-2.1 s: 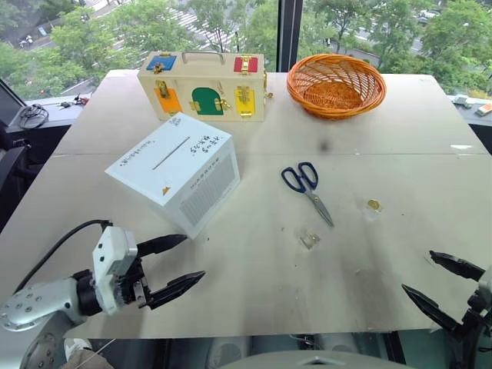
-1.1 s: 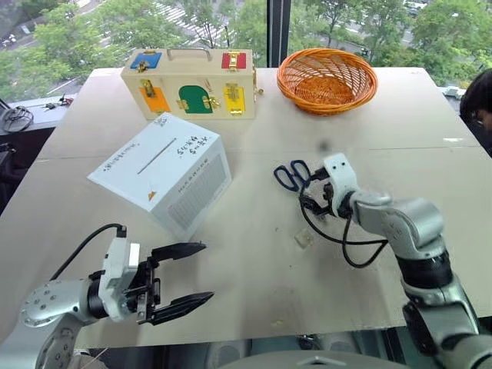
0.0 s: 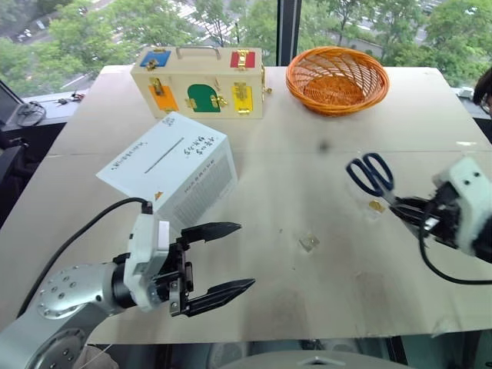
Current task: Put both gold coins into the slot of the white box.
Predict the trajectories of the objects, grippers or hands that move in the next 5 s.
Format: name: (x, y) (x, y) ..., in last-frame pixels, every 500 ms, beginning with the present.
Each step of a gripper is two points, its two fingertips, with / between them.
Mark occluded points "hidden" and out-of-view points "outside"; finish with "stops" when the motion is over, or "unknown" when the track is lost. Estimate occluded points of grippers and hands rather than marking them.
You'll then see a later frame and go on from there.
blue-handled scissors: (386, 192) (444, 252) (445, 261) stops
gold coin: (374, 204) (374, 204) (374, 204) (374, 204) (374, 203) (373, 202) (370, 196) (345, 185) (319, 183) (310, 185) (304, 195)
left gripper: (241, 226)/(255, 281) (243, 213)/(254, 260) (242, 214)/(250, 260) (242, 236)/(248, 291) (243, 245)/(250, 306) (242, 239)/(250, 299) (246, 221)/(255, 275) (263, 171)/(272, 207) (286, 161)/(291, 192) (273, 187)/(272, 217) (244, 217)/(237, 252)
right gripper: (392, 199)/(389, 207) (448, 248)/(444, 253) (426, 232)/(420, 239) (393, 207)/(385, 215) (377, 198)/(370, 206) (375, 200)/(372, 204) (373, 194)/(369, 198) (350, 181)/(347, 187) (324, 177)/(321, 186) (317, 179)/(313, 188) (310, 188)/(306, 198)

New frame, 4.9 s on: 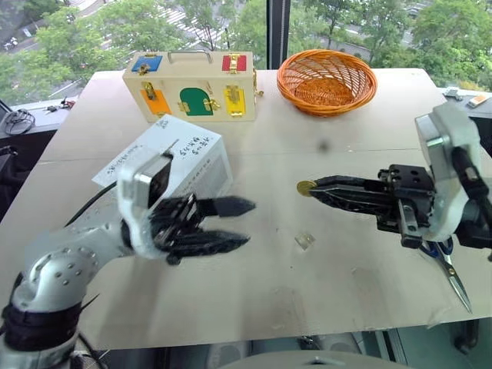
gold coin: (307, 188) (292, 220) (281, 223) (270, 227) (266, 226) (276, 220) (294, 210) (290, 210) (290, 212) (282, 206) (221, 108)
white slotted box: (168, 175) (172, 172) (172, 172) (172, 172) (178, 167) (188, 159) stops
left gripper: (256, 205)/(250, 238) (196, 265)/(188, 305) (220, 244)/(217, 270) (237, 233)/(237, 254) (267, 208)/(269, 224) (299, 174)/(304, 184) (285, 193)/(288, 204) (290, 200)/(291, 212) (289, 205)/(291, 210) (281, 199)/(282, 203) (221, 102)/(221, 107)
right gripper: (313, 181)/(309, 191) (297, 214)/(293, 224) (285, 218)/(282, 226) (274, 222)/(271, 230) (271, 221)/(268, 229) (281, 215)/(278, 223) (298, 205)/(295, 213) (294, 205)/(291, 213) (294, 207)/(290, 214) (312, 191)/(301, 223) (352, 173)/(338, 216)

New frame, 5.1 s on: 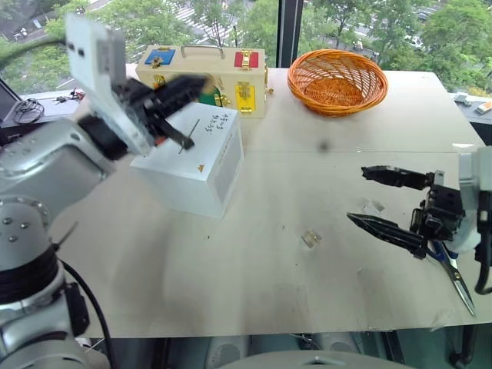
gold coin: (206, 84) (181, 109) hidden hidden hidden hidden hidden hidden hidden hidden hidden
left gripper: (206, 78)/(206, 83) (184, 114)/(187, 117) (190, 129)/(192, 131) (193, 128)/(195, 131) (210, 149)/(218, 159) (242, 189)/(256, 215) (238, 219)/(245, 251) (244, 222)/(251, 254) (244, 220)/(251, 252) (246, 222)/(254, 254) (251, 225)/(258, 258)
right gripper: (361, 169)/(347, 214) (355, 140)/(345, 191) (353, 140)/(344, 192) (353, 144)/(345, 194) (348, 164)/(338, 209) (334, 204)/(322, 235) (317, 224)/(313, 235) (313, 228)/(313, 233) (313, 230)/(313, 234) stops

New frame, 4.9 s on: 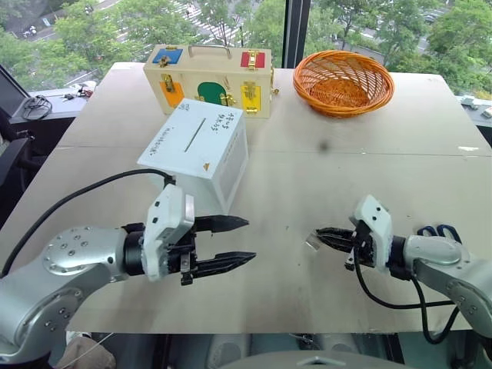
gold coin: (315, 235) (315, 235) (315, 235) (314, 227) (313, 214) (302, 210) (294, 206) (294, 209) (293, 218) stops
left gripper: (249, 223)/(256, 254) (257, 235)/(265, 272) (248, 226)/(257, 259) (246, 222)/(253, 247) (254, 223)/(258, 241) (274, 211)/(277, 225) (290, 201)/(292, 213) (290, 209)/(293, 217) (290, 205)/(293, 227) (292, 207)/(295, 229) (296, 212)/(299, 226)
right gripper: (316, 230)/(316, 235) (318, 229)/(312, 242) (319, 230)/(312, 244) (318, 223)/(312, 235) (315, 211)/(311, 218) (305, 206)/(301, 214) (297, 201)/(293, 211) (297, 204)/(293, 215) (295, 212)/(292, 223) stops

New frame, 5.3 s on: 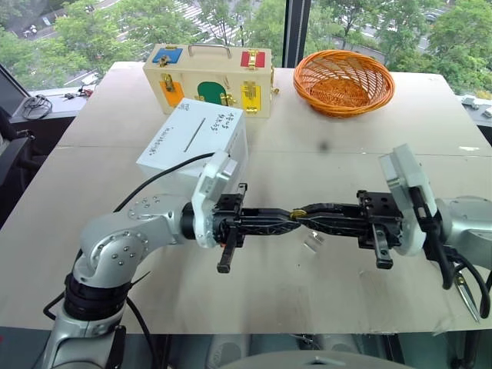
gold coin: (298, 214) (280, 184) (248, 136) (203, 107) (183, 116) (187, 123) (192, 129) stops
left gripper: (298, 215)/(301, 224) (276, 187)/(280, 193) (245, 143)/(248, 146) (203, 113)/(206, 116) (183, 122)/(186, 124) (187, 128)/(190, 130) (191, 134)/(194, 136) stops
right gripper: (300, 208)/(296, 220) (324, 178)/(315, 206) (346, 153)/(335, 193) (354, 143)/(344, 188) (356, 139)/(346, 185) (355, 140)/(346, 186) (355, 141)/(345, 187) (354, 140)/(344, 187) stops

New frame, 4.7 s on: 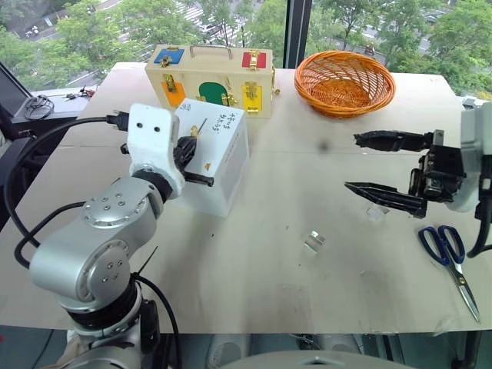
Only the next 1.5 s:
left gripper: (193, 137)/(196, 139) (191, 137)/(194, 139) (191, 137)/(194, 139) (220, 121)/(255, 135)

